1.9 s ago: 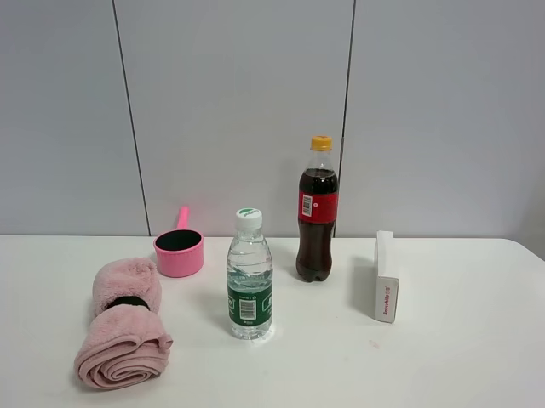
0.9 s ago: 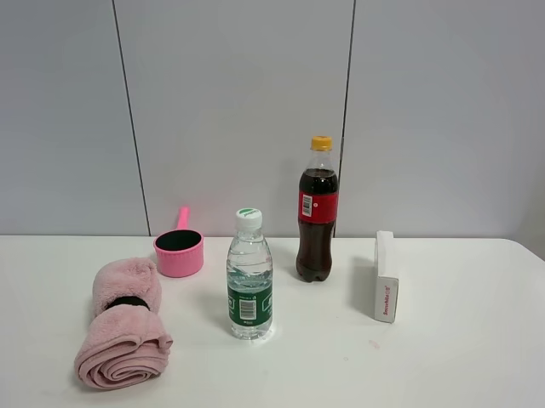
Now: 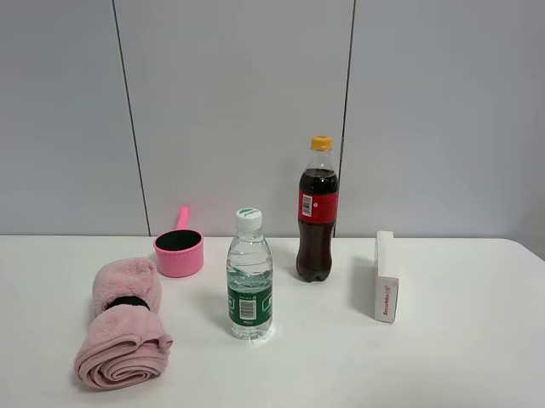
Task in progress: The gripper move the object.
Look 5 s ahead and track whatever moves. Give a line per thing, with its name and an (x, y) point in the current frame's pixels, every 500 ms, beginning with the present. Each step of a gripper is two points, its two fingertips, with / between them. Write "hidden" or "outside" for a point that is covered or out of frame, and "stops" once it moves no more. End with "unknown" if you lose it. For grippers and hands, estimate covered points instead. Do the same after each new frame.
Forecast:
white cardboard box: (386, 275) (386, 275) (386, 275) (386, 275) (386, 275) (387, 276) (388, 276) (391, 276) (410, 229) (417, 162) (350, 107)
black gripper: outside (461, 137)/(543, 143) (404, 190)/(477, 202) (366, 232)/(433, 247) (358, 255)/(422, 271) (356, 272)/(414, 286) (363, 283)/(407, 294) (370, 292)/(402, 299) (387, 244)/(423, 247) (389, 179)/(425, 179) (320, 136)/(337, 134)

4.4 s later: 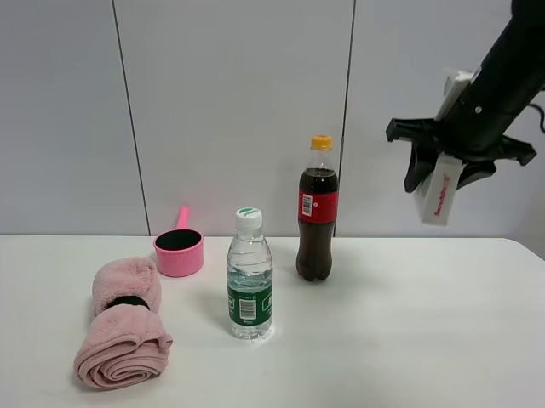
white cardboard box: (436, 178) (369, 122) (317, 119) (298, 224) (299, 290) (279, 330) (265, 352) (263, 365) (263, 366) (268, 370) (270, 372)
black gripper: (408, 191)/(450, 192) (339, 148)/(361, 147) (298, 155)/(305, 147) (315, 266)/(316, 246) (324, 324)/(319, 301) (304, 361)/(298, 337) (287, 383)/(280, 358) (285, 397)/(276, 372) (281, 400)/(275, 371) (279, 395)/(279, 351) (265, 286)/(276, 246)

